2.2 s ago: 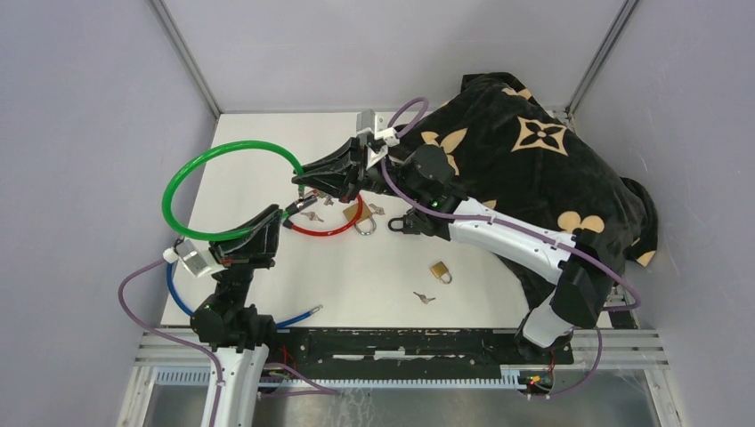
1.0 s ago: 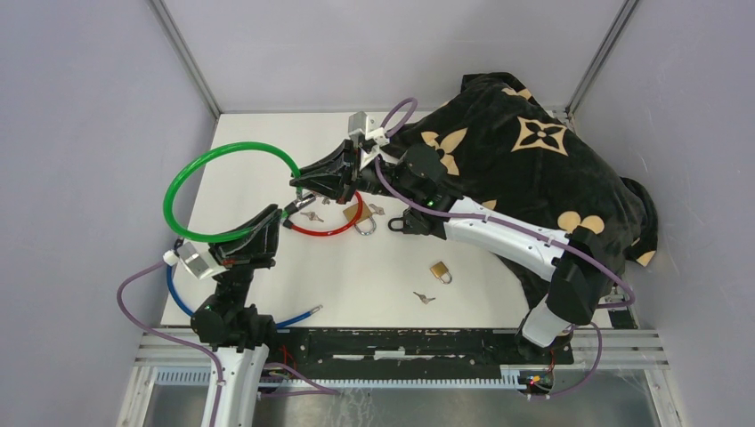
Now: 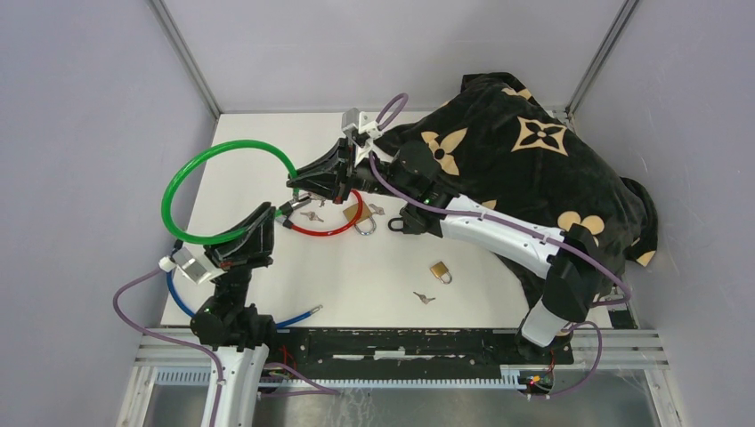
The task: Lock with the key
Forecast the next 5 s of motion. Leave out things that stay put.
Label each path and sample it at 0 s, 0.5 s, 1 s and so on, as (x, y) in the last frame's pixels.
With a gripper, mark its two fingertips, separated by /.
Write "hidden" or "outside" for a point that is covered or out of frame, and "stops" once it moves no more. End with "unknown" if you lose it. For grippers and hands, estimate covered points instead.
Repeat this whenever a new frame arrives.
green cable lock: (232, 192) (223, 193) (210, 196) (233, 222) (239, 232) (238, 229) (238, 226) (240, 211) (247, 195) (265, 196) (308, 206)
small silver key bunch: (317, 199) (313, 199) (305, 198) (312, 206) (317, 207) (319, 206) (320, 205) (324, 205) (331, 199) (348, 204) (395, 197)
robot's left gripper: (267, 202)/(269, 203) (257, 202)/(259, 203) (244, 197)/(245, 198) (262, 210)/(264, 213) (267, 214)/(269, 216) (266, 212)/(268, 214) (266, 212)/(268, 214) (268, 205)/(270, 207) (277, 190)/(278, 191) (287, 194)/(288, 194) (260, 186)/(262, 187)
robot's right gripper: (289, 179)/(289, 179) (282, 178)/(282, 178) (273, 179)/(273, 179) (276, 189)/(277, 181) (294, 215)/(293, 180) (326, 197)/(324, 164) (319, 209)/(317, 190) (319, 206)/(319, 206) (326, 194)/(326, 194) (340, 197)/(340, 197) (396, 196)/(396, 196)

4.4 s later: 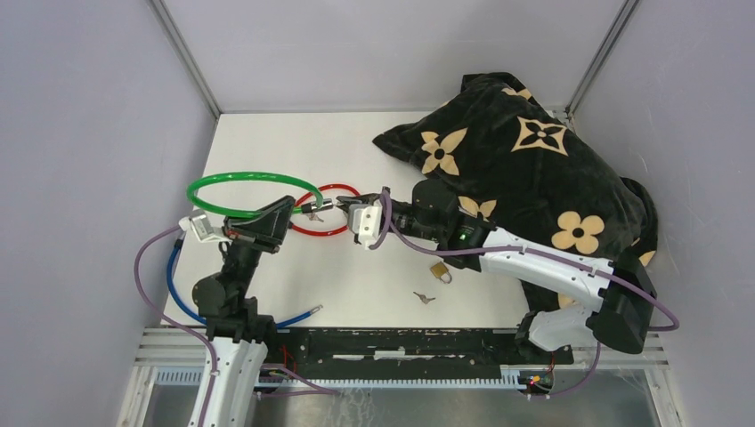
green cable lock: (258, 195) (302, 205) (334, 242) (350, 245) (355, 266) (355, 274) stops
blue cable lock: (234, 289) (234, 289) (234, 289) (234, 289) (234, 289) (234, 289) (234, 289) (233, 289) (233, 287) (232, 282) (246, 251)
small silver key bunch: (341, 205) (389, 198) (418, 200) (411, 215) (376, 243) (353, 269) (348, 272) stops
small silver key bunch: (184, 231) (184, 231) (184, 231) (184, 231) (184, 231) (184, 231) (184, 231) (184, 231) (184, 231) (189, 215) (278, 188)
robot's left gripper: (287, 194)/(288, 195) (260, 186)/(262, 187) (302, 235)/(303, 237) (321, 218)/(322, 221) (320, 251)/(318, 283) (313, 236)/(319, 271) (224, 251)/(254, 265) (167, 324)/(198, 303) (184, 322)/(198, 312) (198, 297)/(198, 297) (196, 218)/(196, 218)
robot's right gripper: (340, 197)/(340, 197) (396, 196)/(396, 196) (420, 194)/(420, 194) (408, 210)/(408, 210) (374, 243)/(374, 243) (354, 271)/(358, 260) (369, 258)/(378, 238) (389, 255)/(400, 235) (391, 248)/(402, 227) (393, 244)/(405, 222) (386, 229)/(397, 205)

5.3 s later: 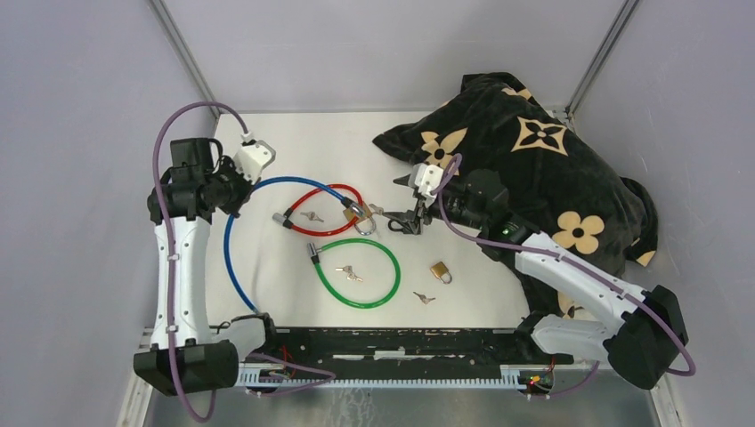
blue cable lock: (285, 235) (292, 237) (301, 239) (347, 215) (368, 202) (369, 194) (358, 200) (324, 204) (320, 203) (347, 210) (353, 216)
small silver key bunch: (370, 223) (367, 234) (366, 246) (402, 238) (425, 227) (413, 236) (389, 258) (360, 269) (340, 274) (331, 285) (323, 282)
robot's left gripper: (246, 197)/(246, 197) (269, 200)/(269, 200) (278, 205)/(278, 205) (301, 215)/(320, 237) (310, 214)/(330, 233) (301, 184)/(317, 194) (346, 187)/(360, 190) (352, 199)/(353, 199) (348, 221)/(349, 224) (347, 254)/(347, 257) (347, 264)/(346, 267)
robot's right gripper: (384, 212)/(394, 182) (356, 221)/(357, 189) (336, 215)/(336, 214) (383, 191)/(383, 190) (408, 180)/(408, 179) (415, 166)/(415, 165) (366, 201)/(367, 200) (345, 225)/(350, 217) (396, 199)/(413, 162) (383, 195)/(397, 154) (376, 189)/(388, 150)

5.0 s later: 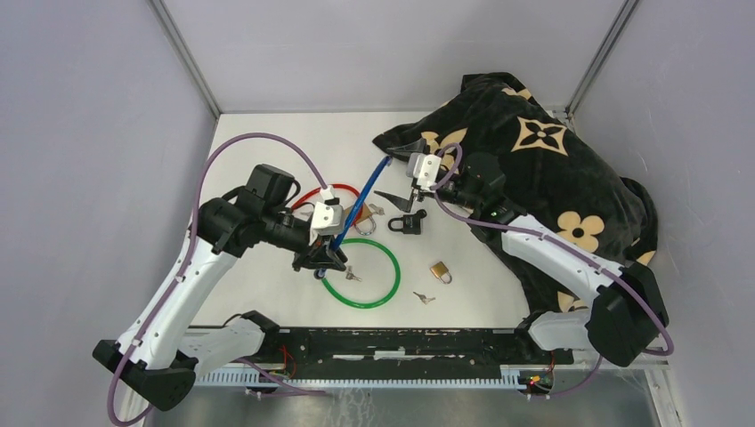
blue cable lock: (355, 216) (355, 217) (370, 206) (375, 200) (367, 195) (351, 194) (337, 202) (331, 199) (326, 196) (325, 195) (316, 192)
small silver key bunch: (323, 282) (322, 278) (344, 258) (352, 253) (357, 246) (361, 231) (356, 228) (354, 224) (353, 220) (351, 219) (344, 214)
robot's left gripper: (347, 264)/(346, 267) (347, 260)/(346, 263) (339, 235)/(345, 245) (343, 232)/(347, 236) (348, 237)/(349, 238) (338, 247)/(339, 249) (325, 222)/(326, 224) (315, 215)/(316, 217) (315, 215)/(317, 217) (315, 215)/(316, 217) (308, 208)/(309, 210)
robot's right gripper: (376, 190)/(387, 151) (380, 172)/(380, 171) (403, 175)/(403, 174) (407, 176)/(408, 175) (407, 172)/(408, 171) (373, 163)/(373, 162) (369, 162)/(370, 160) (361, 162)/(361, 160) (360, 160)/(361, 158) (359, 159)/(359, 157) (350, 162)/(350, 159)

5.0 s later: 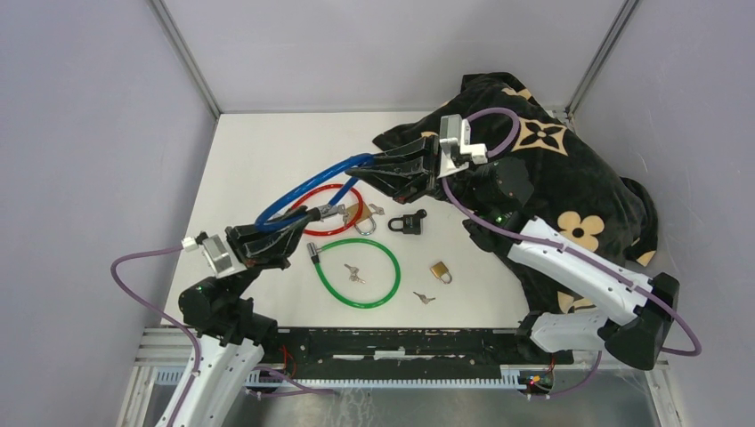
blue cable lock: (315, 192) (303, 188) (292, 183) (280, 188) (274, 208) (266, 202) (266, 202) (266, 202) (267, 202) (253, 164) (257, 164)
small silver key bunch: (343, 213) (332, 210) (321, 207) (318, 207) (323, 210) (326, 207) (326, 206) (326, 206) (326, 206) (330, 201) (334, 198)
robot's left gripper: (307, 208)/(308, 210) (296, 195)/(297, 197) (287, 190)/(288, 192) (286, 196)/(287, 198) (285, 199)/(286, 201) (282, 197)/(284, 198) (284, 197)/(285, 199) (284, 197)/(285, 198) (284, 197)/(285, 198) (284, 184)/(284, 185) (288, 182)/(288, 182)
robot's right gripper: (349, 162)/(349, 160) (331, 165)/(331, 163) (327, 167)/(327, 165) (316, 164)/(318, 154) (313, 190)/(315, 159) (312, 215)/(309, 169) (323, 215)/(315, 176) (325, 215)/(319, 193) (320, 207)/(320, 205) (323, 199)/(323, 197) (329, 191)/(329, 190)

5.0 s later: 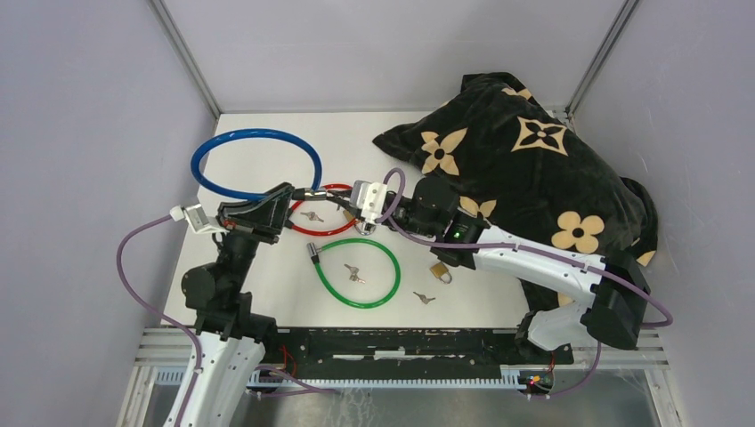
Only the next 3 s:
blue cable lock: (257, 164) (268, 158) (294, 189) (302, 226) (282, 269) stops
small silver key bunch: (334, 198) (373, 192) (384, 194) (376, 204) (336, 225) (299, 239) (292, 266)
robot's left gripper: (288, 182)/(289, 182) (285, 182)/(286, 183) (278, 187)/(280, 188) (248, 227)/(249, 228) (246, 264)/(247, 296) (259, 223)/(269, 263) (252, 194)/(289, 200)
robot's right gripper: (329, 191)/(329, 190) (372, 190)/(372, 189) (393, 186)/(393, 185) (386, 198)/(387, 197) (338, 224)/(338, 223) (284, 253)/(286, 249) (320, 219)/(337, 190)

